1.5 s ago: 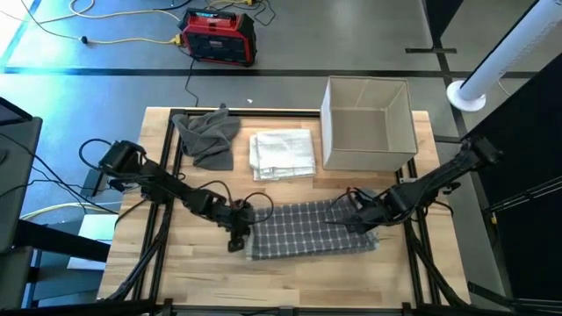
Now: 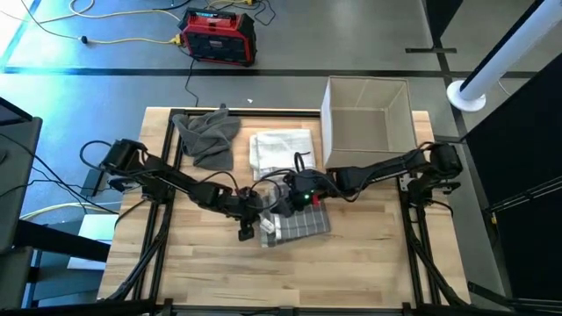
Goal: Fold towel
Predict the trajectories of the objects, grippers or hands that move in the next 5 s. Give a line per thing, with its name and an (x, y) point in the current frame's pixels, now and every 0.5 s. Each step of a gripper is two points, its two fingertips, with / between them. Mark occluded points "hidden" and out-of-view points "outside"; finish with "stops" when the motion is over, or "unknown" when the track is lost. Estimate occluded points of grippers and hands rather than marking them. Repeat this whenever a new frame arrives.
grey plaid towel: (294, 213) (294, 213) (293, 213) (293, 213) (288, 215) (288, 219) (305, 223) (350, 211) (361, 206) stops
left gripper: (268, 213)/(268, 208) (270, 214)/(270, 209) (272, 215)/(273, 211) (270, 213)/(270, 209) (263, 212)/(263, 208) (254, 216)/(255, 211) (243, 217)/(244, 213) (238, 218)/(239, 213) (235, 204)/(236, 200) (217, 164)/(227, 155) (207, 140)/(227, 124)
right gripper: (269, 211)/(271, 206) (291, 209)/(297, 198) (313, 207)/(322, 190) (318, 205)/(328, 188) (313, 205)/(320, 188) (312, 204)/(317, 189) (316, 199)/(320, 192) (347, 198)/(351, 194) (356, 207)/(363, 196) (352, 208)/(361, 196) (348, 209)/(358, 196)

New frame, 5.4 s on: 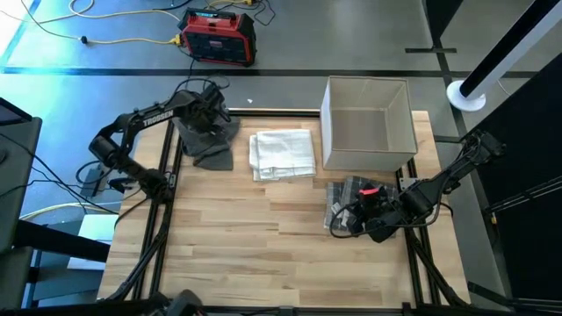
plain dark grey towel: (208, 139) (208, 139) (213, 140) (224, 182) (241, 199) (258, 217) (267, 226) (267, 224) stops
left gripper: (208, 136)/(229, 120) (217, 133)/(222, 128) (216, 134)/(220, 131) (207, 180)/(211, 176) (232, 185)/(236, 182) (257, 191)/(261, 188) (259, 192)/(263, 189) (227, 188)/(231, 182) (208, 187)/(212, 178) stops
right gripper: (348, 209)/(357, 196) (348, 209)/(357, 196) (348, 209)/(357, 196) (348, 209)/(357, 196) (343, 210)/(354, 196) (338, 210)/(351, 196) (320, 213)/(332, 198) (282, 219)/(290, 203) (254, 224)/(262, 208) (249, 223)/(257, 213) (253, 205)/(256, 201)

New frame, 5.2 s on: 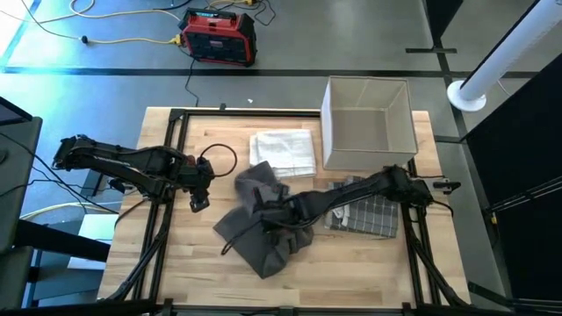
plain dark grey towel: (265, 221) (267, 226) (283, 245) (283, 239) (284, 234) (284, 228) (284, 229) (284, 229) (284, 228) (281, 221) (265, 190)
left gripper: (211, 186)/(214, 176) (235, 201)/(234, 185) (256, 193)/(255, 180) (256, 193)/(255, 180) (256, 194)/(255, 180) (256, 194)/(256, 180) (264, 199)/(267, 185) (269, 198)/(271, 185) (266, 187)/(267, 179) (254, 173)/(254, 169) (203, 146)/(203, 141)
right gripper: (255, 192)/(258, 189) (283, 208)/(286, 204) (305, 246)/(308, 241) (309, 243)/(313, 238) (313, 239)/(317, 235) (318, 236)/(321, 232) (318, 239)/(321, 234) (321, 238)/(324, 234) (328, 232)/(331, 227) (335, 219)/(337, 214) (339, 179)/(341, 175)

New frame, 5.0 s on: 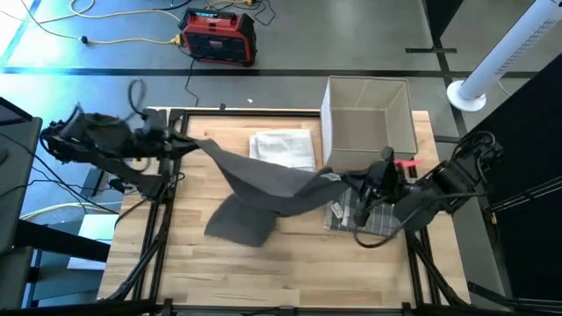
plain dark grey towel: (265, 190) (276, 215) (286, 222) (287, 223) (287, 223) (287, 223) (287, 223) (281, 218) (274, 213) (269, 207) (276, 200)
left gripper: (203, 146)/(203, 141) (223, 196)/(224, 192) (240, 213)/(241, 210) (240, 213)/(241, 210) (240, 213)/(241, 210) (240, 213)/(241, 210) (240, 213)/(241, 210) (235, 201)/(236, 198) (229, 186)/(230, 182) (216, 172)/(217, 168) (174, 160)/(176, 156)
right gripper: (339, 179)/(341, 175) (343, 211)/(345, 206) (347, 223)/(350, 219) (343, 226)/(348, 206) (343, 220)/(345, 197) (336, 212)/(338, 194) (332, 212)/(334, 196) (329, 205)/(330, 193) (326, 196)/(327, 188) (333, 189)/(333, 185) (375, 191)/(375, 186)

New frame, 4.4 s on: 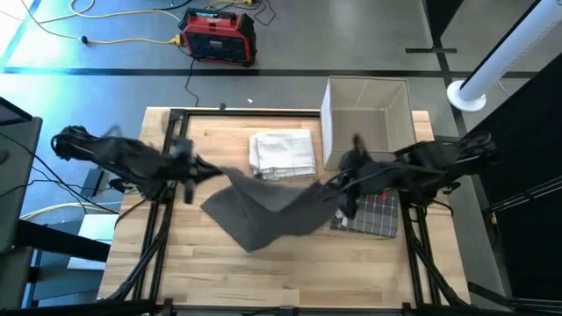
plain dark grey towel: (268, 208) (274, 201) (281, 195) (284, 260) (278, 234) (267, 213) (265, 206) (268, 196) (266, 210) (264, 220) (265, 218)
left gripper: (225, 174)/(225, 170) (183, 162)/(184, 158) (140, 151)/(143, 146) (132, 212)/(133, 205) (170, 173)/(170, 168) (179, 130)/(177, 126) (202, 145)/(201, 141) (205, 133)/(204, 129) (217, 170)/(216, 167) (215, 215)/(217, 211) (216, 220)/(217, 217)
right gripper: (324, 189)/(325, 184) (367, 190)/(367, 186) (409, 192)/(409, 187) (448, 266)/(449, 260) (387, 174)/(388, 169) (336, 159)/(338, 154) (332, 150)/(335, 147) (342, 125)/(346, 122) (328, 167)/(332, 162) (324, 213)/(326, 199) (327, 214)/(325, 198)

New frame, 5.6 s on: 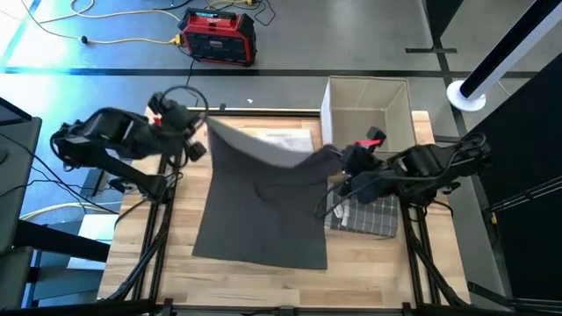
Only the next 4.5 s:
plain dark grey towel: (265, 202) (265, 209) (264, 216) (265, 219) (266, 220) (267, 221) (269, 227) (270, 229) (270, 232) (259, 239)
left gripper: (208, 118)/(206, 115) (208, 161)/(207, 158) (207, 204)/(209, 201) (209, 229)/(211, 226) (213, 242)/(215, 239) (214, 253)/(220, 247) (212, 245)/(221, 232) (224, 235)/(230, 225) (231, 238)/(235, 233) (219, 247)/(222, 244)
right gripper: (331, 152)/(335, 148) (330, 183)/(332, 174) (329, 214)/(329, 199) (325, 231)/(323, 214) (318, 239)/(316, 221) (315, 245)/(312, 226) (331, 232)/(331, 211) (325, 216)/(327, 197) (313, 205)/(316, 193) (313, 208)/(315, 202)

